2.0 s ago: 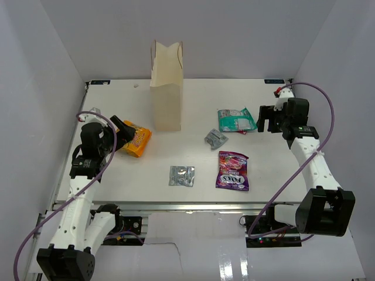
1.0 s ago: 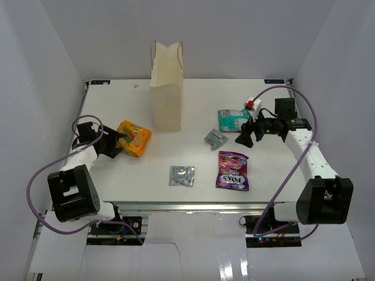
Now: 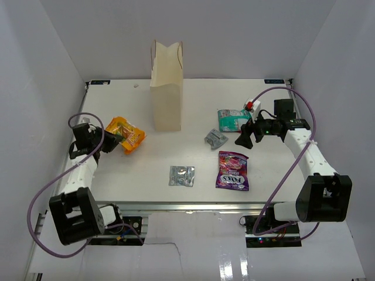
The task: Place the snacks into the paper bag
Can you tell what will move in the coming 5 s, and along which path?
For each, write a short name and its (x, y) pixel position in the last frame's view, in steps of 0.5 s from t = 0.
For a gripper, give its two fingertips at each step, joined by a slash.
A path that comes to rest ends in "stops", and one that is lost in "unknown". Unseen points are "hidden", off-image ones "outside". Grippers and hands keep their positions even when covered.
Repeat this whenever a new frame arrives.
orange snack bag: (125, 135) (114, 92) (157, 45) (160, 40) (155, 33) (158, 36) (167, 49) (171, 67) hidden hidden hidden
robot's left gripper: (121, 138)/(122, 137) (111, 100)/(112, 99) (152, 51)/(154, 51) (155, 52)/(158, 52) (147, 36)/(149, 35) (152, 43)/(154, 42) (161, 50)/(163, 49) (161, 60)/(169, 60) (159, 53)/(179, 52) (139, 96)/(157, 97) (147, 137)/(162, 133)
robot's right gripper: (235, 142)/(244, 130) (235, 142)/(244, 130) (235, 142)/(244, 130) (235, 142)/(244, 130) (235, 142)/(244, 131) (235, 142)/(245, 131) (236, 142)/(245, 131) (236, 142)/(245, 131) (234, 140)/(245, 132) (243, 119)/(259, 117) (241, 124)/(254, 122)

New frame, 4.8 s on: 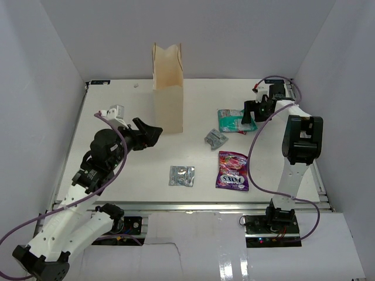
teal snack bag: (236, 120) (237, 120) (239, 117) (226, 102) (187, 66) (170, 55) (169, 52) (172, 46) (173, 45) (170, 56) (166, 76)
robot's left gripper: (145, 131)/(161, 128) (150, 139)/(164, 135) (149, 145)/(162, 141) (150, 149)/(163, 144) (150, 152)/(163, 147) (150, 153)/(162, 148) (151, 153)/(163, 148) (151, 155)/(163, 150) (150, 155)/(162, 150) (151, 156)/(163, 151) (153, 159)/(166, 153)
robot's right gripper: (242, 123)/(255, 121) (243, 126)/(246, 125) (247, 118)/(247, 118) (238, 100)/(238, 100) (207, 50)/(207, 50) (178, 45)/(178, 44) (181, 40)/(181, 40) (187, 29)/(188, 29) (182, 36)/(183, 35) (176, 42)/(176, 42) (167, 48)/(176, 39)

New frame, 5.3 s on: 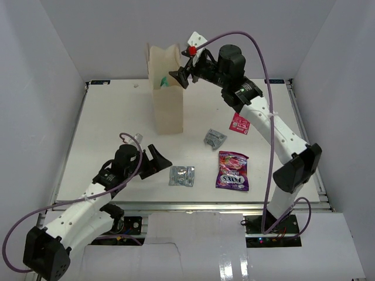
flat silver packet: (182, 176) (182, 176) (185, 173) (191, 171) (192, 159) (174, 103) (163, 63) (168, 68) hidden hidden hidden
robot's left gripper: (158, 170)/(171, 163) (169, 183)/(186, 178) (171, 177)/(188, 175) (179, 175)/(182, 175) (180, 174)/(182, 174) (172, 115)/(173, 114) (156, 70)/(158, 69) (156, 77)/(166, 73) (148, 74)/(166, 69) (134, 120)/(152, 118) (140, 143)/(155, 139)
robot's right gripper: (169, 72)/(182, 53) (218, 151)/(226, 136) (227, 159)/(236, 144) (227, 159)/(236, 145) (228, 159)/(237, 146) (228, 158)/(237, 145) (229, 157)/(238, 143) (229, 156)/(238, 143) (215, 141)/(228, 134) (211, 145)/(221, 135) (212, 143)/(215, 139)

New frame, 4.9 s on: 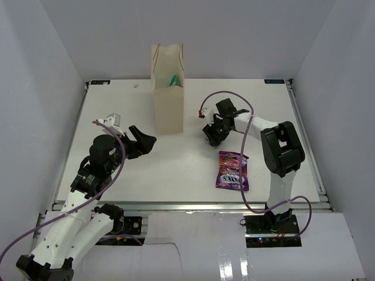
small crumpled grey packet: (214, 139) (212, 137) (190, 91) (165, 59) hidden hidden hidden hidden hidden hidden hidden
purple Fox's candy bag: (233, 171) (233, 171) (233, 171) (233, 171) (233, 171) (233, 171) (233, 171) (235, 172) (226, 167) (197, 113) (169, 58)
robot's left gripper: (139, 142)/(155, 137) (146, 151)/(160, 146) (152, 152)/(164, 148) (153, 154)/(165, 150) (157, 155)/(168, 151) (184, 158)/(197, 155) (213, 162)/(228, 162) (225, 170)/(229, 171) (219, 166)/(220, 166) (190, 108)/(192, 108) (160, 54)/(162, 53)
robot's right gripper: (211, 144)/(217, 138) (213, 142)/(213, 140) (190, 92)/(190, 91) (166, 66)/(166, 65) (166, 72)/(174, 66) (206, 117)/(215, 101) (241, 159)/(253, 151) (244, 156)/(256, 150) (245, 154)/(257, 149) (245, 152)/(256, 146) (245, 151)/(257, 145)

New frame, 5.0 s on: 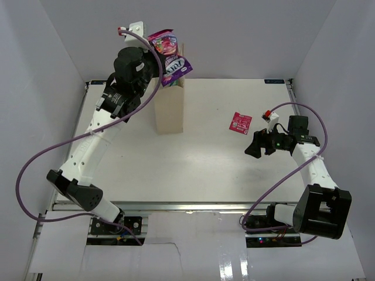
purple Fox's candy bag: (169, 57) (165, 60) (168, 66) (166, 92) stops
small red packet: (240, 123) (240, 123) (240, 123) (240, 123) (240, 123) (242, 122) (241, 121) (232, 114) (176, 75) (157, 67) hidden
robot's left gripper: (162, 56)/(165, 55) (155, 48)/(157, 47) (162, 51)/(164, 51) (154, 50)/(174, 49) (146, 83)/(166, 84) (145, 129)/(160, 126) (146, 134)/(161, 129) (145, 136)/(159, 131) (143, 136)/(157, 132) (139, 138)/(153, 134) (140, 139)/(154, 134)
robot's right gripper: (245, 151)/(257, 145) (245, 151)/(257, 145) (245, 150)/(257, 145) (245, 144)/(258, 142) (237, 117)/(252, 119) (240, 120)/(253, 122) (243, 122)/(246, 122) (233, 116)/(235, 115) (177, 70)/(179, 67) (159, 64)/(164, 58) (162, 60)/(179, 42)

